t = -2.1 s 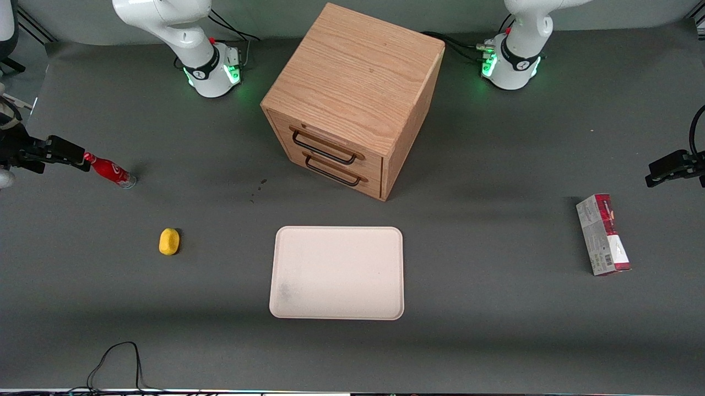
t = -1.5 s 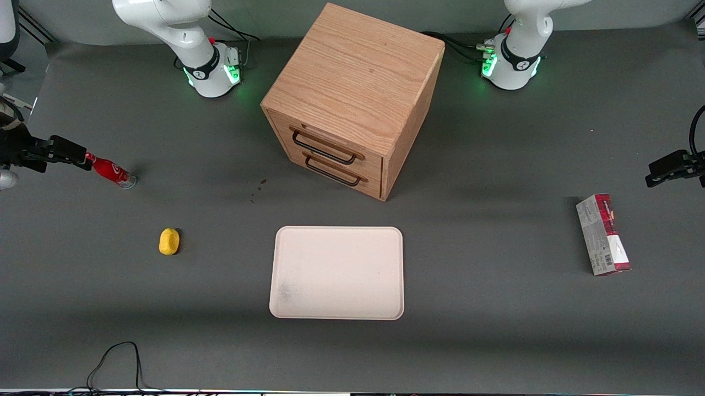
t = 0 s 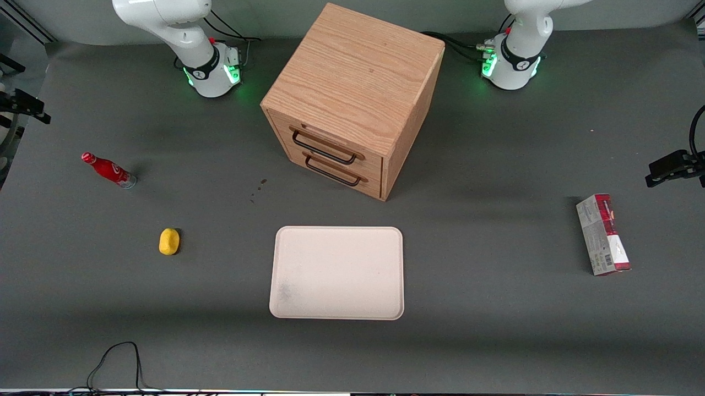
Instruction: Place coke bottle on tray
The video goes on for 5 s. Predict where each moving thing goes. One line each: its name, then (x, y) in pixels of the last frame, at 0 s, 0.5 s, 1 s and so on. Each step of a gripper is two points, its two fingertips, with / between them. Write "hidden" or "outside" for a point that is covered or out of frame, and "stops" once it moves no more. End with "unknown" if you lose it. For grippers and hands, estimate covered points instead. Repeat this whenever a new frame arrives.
red coke bottle: (110, 171) (110, 171) (110, 171) (110, 171) (108, 170) (92, 169) (77, 167) (86, 179) (117, 202) (147, 225) (201, 236)
gripper: (15, 126)/(50, 123) (52, 152)/(84, 149) (69, 157)/(100, 155) (74, 158)/(104, 156) (79, 160)/(104, 158) (91, 162)/(101, 160) (71, 159)/(82, 157) outside/(13, 137) outside/(2, 124) (105, 214)/(120, 207) (207, 229)/(221, 224)

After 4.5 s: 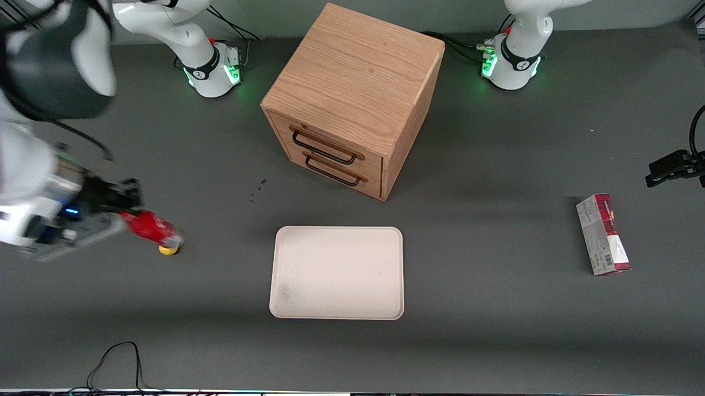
red coke bottle: (150, 227) (205, 237) (261, 248) (279, 271) (285, 281) stops
gripper: (117, 217)/(132, 211) (212, 228)/(226, 223) (243, 236)/(256, 231) (267, 266)/(278, 262) (273, 276)/(284, 272) (268, 280)/(290, 272) (236, 255)/(274, 241) (171, 204)/(214, 192) (95, 186)/(135, 183) (55, 172)/(97, 170) (51, 168)/(93, 167)

